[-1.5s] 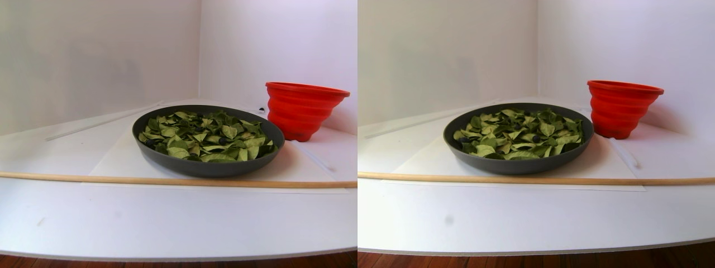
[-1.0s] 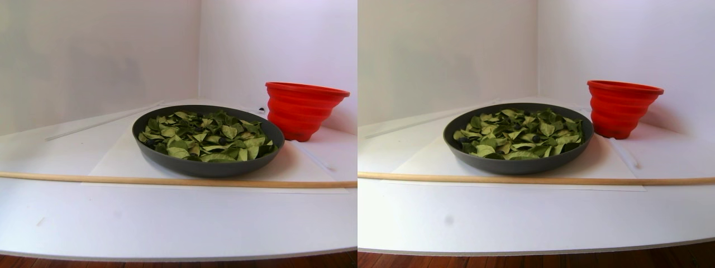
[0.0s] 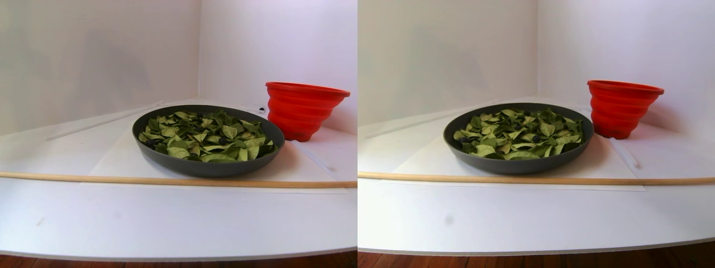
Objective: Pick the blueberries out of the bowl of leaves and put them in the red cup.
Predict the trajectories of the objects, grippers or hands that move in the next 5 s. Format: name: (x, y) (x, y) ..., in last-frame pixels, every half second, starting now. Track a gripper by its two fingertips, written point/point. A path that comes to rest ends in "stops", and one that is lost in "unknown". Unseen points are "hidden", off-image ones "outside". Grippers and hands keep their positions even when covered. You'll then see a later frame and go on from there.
black gripper with red fingertips: outside outside outside outside outside (179, 2)/(204, 0) (177, 19)/(202, 17) (172, 29)/(195, 28) (173, 45)/(195, 44) (174, 56)/(195, 55) (173, 65)/(193, 64)

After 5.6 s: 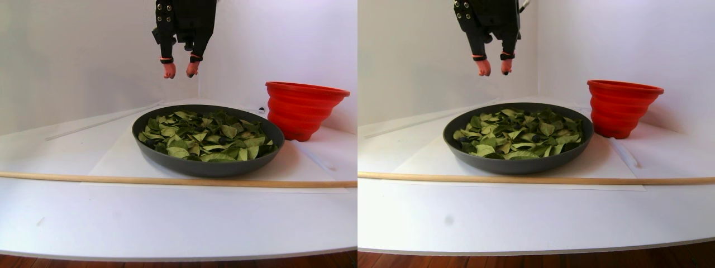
black gripper with red fingertips: (171, 77)/(191, 76) (172, 84)/(191, 83) (172, 92)/(191, 91) (173, 100)/(191, 98) (174, 108)/(191, 106) (174, 113)/(191, 111) (174, 117)/(192, 115) (174, 122)/(192, 119) stops

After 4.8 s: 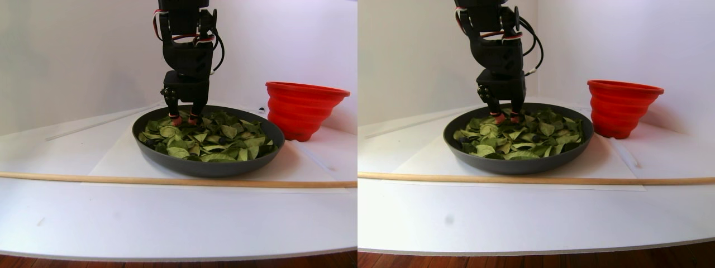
blueberry: hidden hidden (185, 121) (189, 115) (195, 109) (204, 102) (217, 95) (231, 87) (245, 82) (258, 76) (270, 70)
black gripper with red fingertips: (178, 125)/(192, 123) (178, 125)/(192, 122) (179, 124)/(191, 122) (182, 119)/(194, 117) (188, 112)/(200, 110) (199, 104)/(210, 102) (211, 97)/(222, 95) (224, 89)/(236, 86) (239, 84)/(252, 82) (251, 79)/(264, 76) (263, 73)/(277, 69)

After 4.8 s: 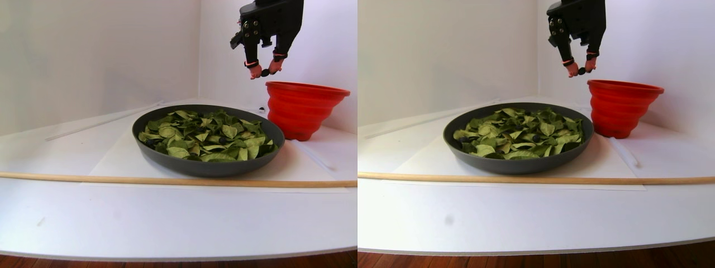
blueberry: (265, 73) (278, 66) (286, 63) hidden hidden hidden hidden hidden hidden hidden hidden
black gripper with red fingertips: (258, 75)/(271, 71) (271, 69)/(285, 65) (278, 69)/(295, 64) (275, 75)/(298, 68) (265, 76)/(287, 70) (245, 80)/(265, 75) (226, 82)/(245, 79) (214, 85)/(232, 82) (203, 87)/(220, 85) (196, 94)/(213, 93) (194, 103)/(211, 102)

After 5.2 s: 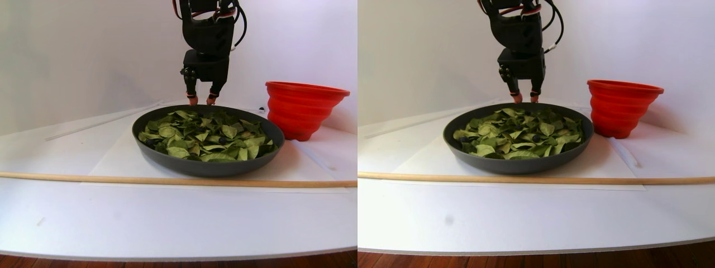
black gripper with red fingertips: (194, 105)/(210, 105) (193, 111)/(210, 109) (192, 113)/(209, 113) (192, 114)/(209, 114) (191, 116)/(209, 115) (191, 119)/(209, 118) (192, 119)/(209, 118) (195, 118)/(207, 117) (196, 116)/(209, 115) (198, 109)/(211, 107) (203, 110)/(215, 108)

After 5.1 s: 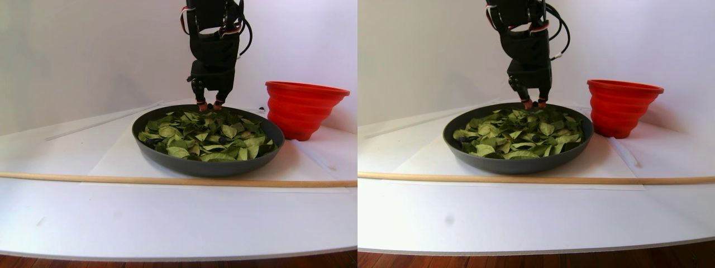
blueberry with leaf: (210, 108) (219, 96) (228, 87) (240, 83) (254, 72) (267, 70) (284, 66) (290, 65) hidden hidden hidden
black gripper with red fingertips: (204, 111)/(216, 108) (213, 98)/(224, 96) (222, 89)/(234, 87) (233, 86)/(245, 83) (247, 75)/(259, 72) (260, 73)/(273, 68) (276, 69)/(290, 65) (279, 68)/(294, 63) (269, 67)/(287, 63) (259, 67)/(280, 63) (247, 70)/(268, 65)

